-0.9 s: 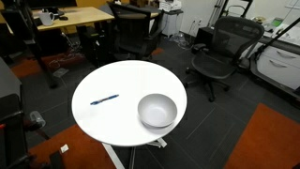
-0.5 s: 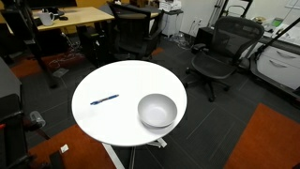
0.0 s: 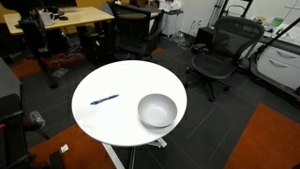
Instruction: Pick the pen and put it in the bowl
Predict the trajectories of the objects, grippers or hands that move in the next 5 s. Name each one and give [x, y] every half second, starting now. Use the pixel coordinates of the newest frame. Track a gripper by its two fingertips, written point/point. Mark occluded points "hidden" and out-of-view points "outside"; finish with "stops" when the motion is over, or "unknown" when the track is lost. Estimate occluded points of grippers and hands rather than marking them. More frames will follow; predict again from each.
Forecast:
blue pen: [105, 100] [105, 100] [105, 100] [105, 100] [105, 100] [105, 100] [105, 100] [105, 100] [108, 94] [125, 91] [143, 88]
gripper: [51, 57]/[48, 43] [78, 79]/[76, 67] [89, 97]/[88, 84] [101, 101]/[98, 89] [106, 102]/[103, 90] [109, 103]/[105, 92] [109, 104]/[106, 95] [108, 101]/[108, 99] [111, 95]/[111, 94] [126, 84]/[126, 82] [146, 80]/[147, 78]

